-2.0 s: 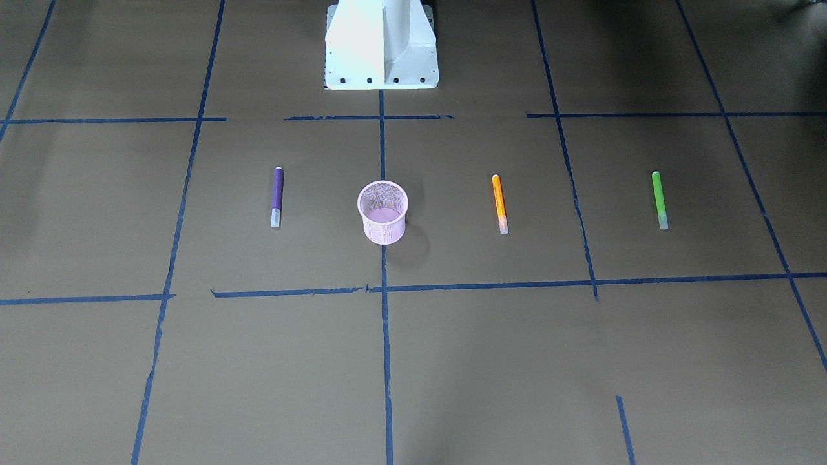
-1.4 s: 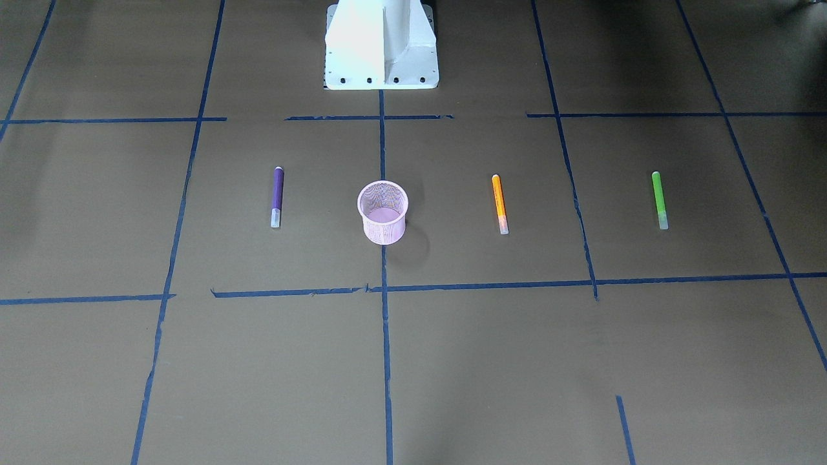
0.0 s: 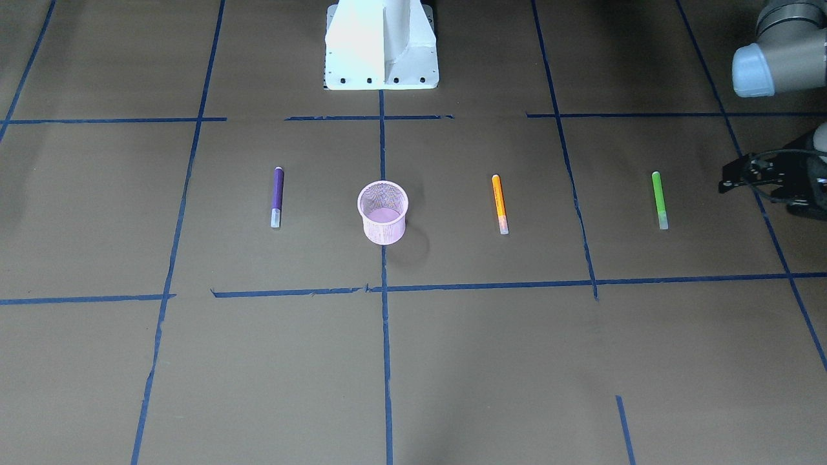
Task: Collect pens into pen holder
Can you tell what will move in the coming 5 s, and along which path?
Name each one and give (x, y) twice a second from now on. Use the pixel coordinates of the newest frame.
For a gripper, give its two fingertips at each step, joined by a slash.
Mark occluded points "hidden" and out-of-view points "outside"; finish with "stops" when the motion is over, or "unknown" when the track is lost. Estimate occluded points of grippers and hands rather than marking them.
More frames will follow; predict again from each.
robot's left gripper: (773, 198)/(725, 189) (751, 214)/(704, 203) (746, 221)/(700, 209) (740, 221)/(694, 209) (739, 220)/(693, 209) (734, 219)/(689, 209) (708, 224)/(665, 215) (688, 230)/(646, 221) (683, 230)/(642, 220) (669, 229)/(648, 225) (659, 229)/(653, 228)

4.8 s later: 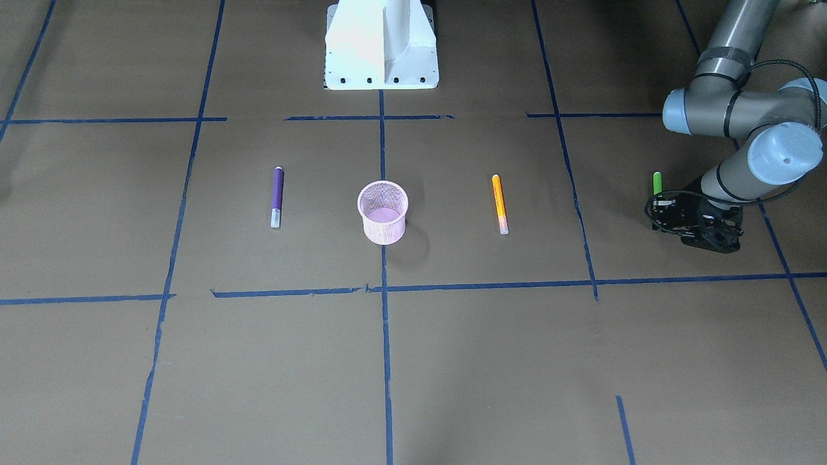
green pen: (659, 200) (658, 207) (658, 213) hidden hidden hidden (384, 216) stops
robot's left gripper: (661, 229)/(654, 227) (657, 230)/(651, 229) (661, 242)/(653, 241) (638, 271)/(630, 269) (561, 274)/(552, 270) (458, 262)/(449, 258) (390, 236)/(381, 232) (385, 229)/(377, 225) (388, 224)/(380, 220) (387, 221)/(380, 217) (401, 224)/(364, 203)

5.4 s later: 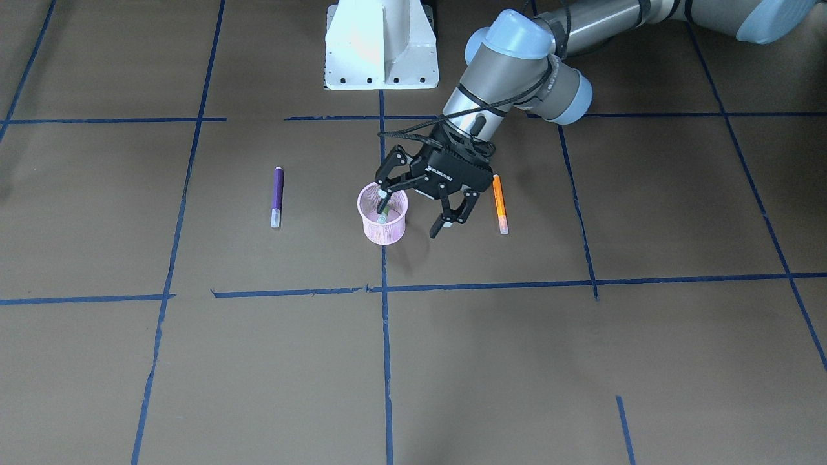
robot's left gripper: (427, 235)/(379, 213) (479, 249)/(429, 233) (516, 243)/(465, 237) (533, 241)/(483, 239) (541, 241)/(490, 241) (558, 235)/(509, 236) (540, 219)/(493, 218) (533, 220)/(490, 216) stops
robot's right gripper: outside outside outside outside outside outside outside outside outside (27, 241)/(14, 246) (188, 230)/(176, 237)

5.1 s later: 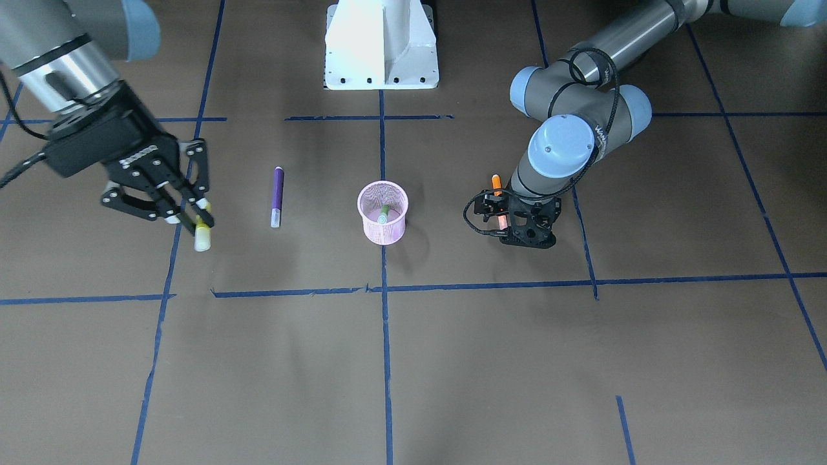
orange pen: (499, 204) (499, 204) (499, 204) (499, 204) (499, 204) (499, 204) (499, 204) (502, 205) (505, 206) (512, 212) (515, 220)
yellow pen: (203, 225) (274, 220) (346, 216) (395, 212) (390, 206) (387, 207) stops
robot's left gripper: (529, 224)/(486, 218) (528, 223)/(486, 218) (527, 223)/(485, 218) (527, 224)/(485, 218) (528, 224)/(486, 218) (528, 224)/(485, 218) (528, 224)/(486, 218) (524, 224)/(489, 220) (510, 224)/(501, 223) (515, 230)/(507, 229) (523, 238)/(514, 236)
robot's right gripper: (211, 228)/(199, 234) (311, 222)/(301, 228) (384, 225)/(374, 229) (407, 215)/(398, 219) (399, 212)/(391, 216) (402, 209)/(382, 218) (413, 200)/(365, 220) (391, 214)/(339, 235) (309, 232)/(253, 252) (275, 229)/(220, 244) (289, 219)/(238, 230)

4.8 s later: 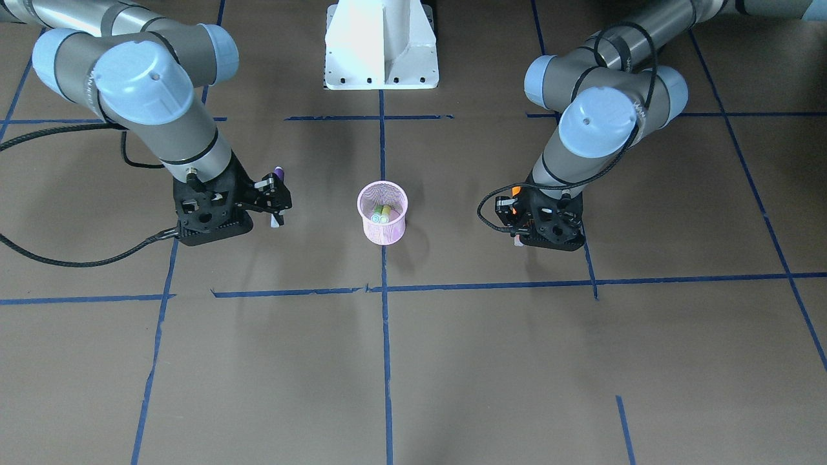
orange pen: (517, 217) (512, 223) (498, 228) (479, 234) (451, 234) (422, 232) (396, 225) (396, 225) (393, 217) (391, 208) (389, 201)
robot's left gripper: (521, 235)/(513, 233) (520, 241)/(511, 239) (508, 249)/(499, 248) (488, 252)/(477, 251) (469, 247)/(458, 246) (426, 247)/(415, 245) (409, 240)/(398, 238) (405, 234)/(395, 232) (411, 227)/(402, 225) (399, 213)/(391, 211) (396, 209)/(388, 207)
robot's right gripper: (280, 223)/(227, 235) (293, 220)/(244, 228) (294, 220)/(247, 223) (294, 219)/(248, 218) (295, 223)/(251, 222) (303, 222)/(260, 221) stops

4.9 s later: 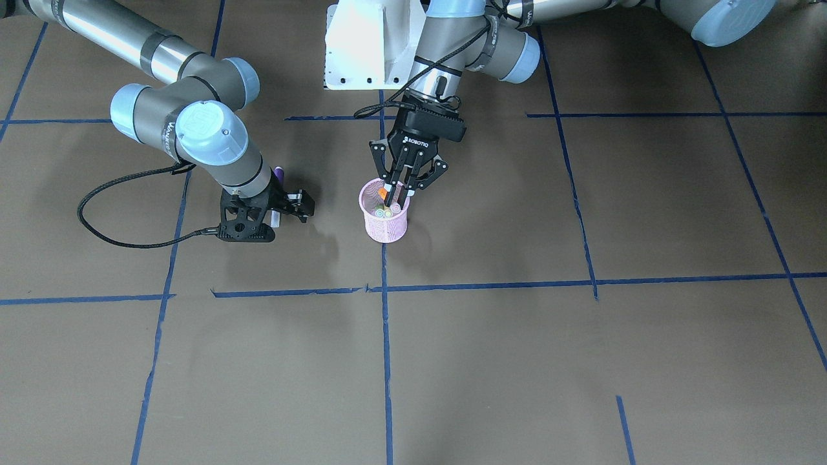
purple pen: (277, 196) (277, 196) (277, 196) (277, 196) (277, 196) (279, 196) (283, 196) (275, 201) (267, 205) (257, 211) (252, 213)
robot's left gripper: (396, 209)/(388, 207) (403, 208)/(380, 202) (417, 204)/(368, 192) (434, 213)/(384, 201) (490, 220)/(436, 213) (526, 224)/(471, 221) (606, 229)/(547, 225) (654, 227)/(596, 224) (720, 236)/(660, 232) outside/(766, 236) outside
robot's right gripper: (305, 220)/(261, 219) (304, 221)/(260, 219) (304, 221)/(260, 219) (302, 222)/(260, 220) (296, 222)/(265, 221) (288, 223)/(274, 222) (283, 223)/(276, 223) (275, 227)/(268, 227) (265, 233)/(258, 232) (251, 240)/(242, 240) (252, 247)/(243, 248)

